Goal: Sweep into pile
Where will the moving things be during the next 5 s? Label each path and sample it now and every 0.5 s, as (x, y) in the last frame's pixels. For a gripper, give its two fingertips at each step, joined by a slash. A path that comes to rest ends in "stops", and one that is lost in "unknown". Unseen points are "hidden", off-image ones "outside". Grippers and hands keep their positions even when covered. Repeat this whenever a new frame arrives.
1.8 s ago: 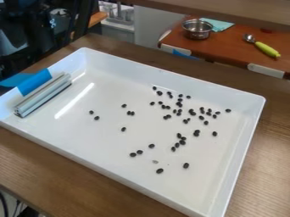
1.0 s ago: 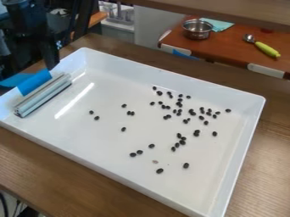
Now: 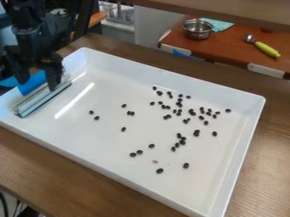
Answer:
silver aluminium bar: (43, 95) (43, 95) (43, 96) (48, 102) (67, 110) (91, 118) (123, 138) (153, 152) (181, 159) (169, 139) (132, 101)
black beans: (174, 121) (174, 121) (174, 121) (174, 121) (174, 121) (174, 121) (177, 122) (182, 123) (188, 125) (192, 126) (192, 126)
black robot gripper: (23, 84)/(53, 90) (28, 88)/(56, 96) (33, 91)/(48, 96) (39, 97)/(54, 101) (57, 105)/(72, 110) (82, 113)/(97, 118) (113, 133)/(129, 138) (144, 146)/(162, 151) (172, 154)/(191, 158) (159, 134)/(178, 139) (122, 96)/(139, 100)

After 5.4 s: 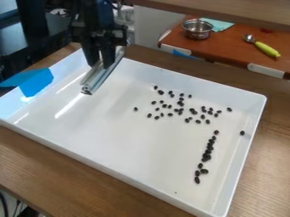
silver aluminium bar: (102, 70) (114, 87) (129, 101) (148, 110) (166, 116) (186, 121) (204, 125) (209, 124) (182, 102) (152, 87) (136, 93)
black beans: (193, 126) (193, 126) (193, 126) (195, 127) (199, 128) (206, 129) (214, 131) (220, 133) stops
black robot gripper: (92, 66)/(107, 68) (106, 83)/(120, 85) (122, 96)/(136, 99) (142, 104)/(156, 107) (161, 110)/(176, 114) (179, 115)/(196, 119) (197, 120)/(215, 123) (202, 119)/(220, 122) (176, 97)/(192, 99) (144, 83)/(159, 84) (130, 88)/(144, 90)

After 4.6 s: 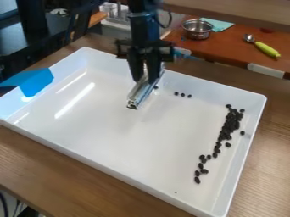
silver aluminium bar: (145, 86) (134, 95) (131, 100) (140, 99) (163, 106) (189, 116) (209, 124) (199, 133) (177, 121) (172, 138) (170, 160)
black robot gripper: (137, 82)/(152, 83) (128, 89)/(142, 92) (126, 94)/(140, 96) (135, 94)/(149, 96) (158, 101)/(172, 104) (184, 110)/(199, 113) (203, 119)/(220, 122) (193, 127)/(211, 132) (170, 114)/(188, 118) (162, 137)/(183, 136) (159, 158)/(179, 154)

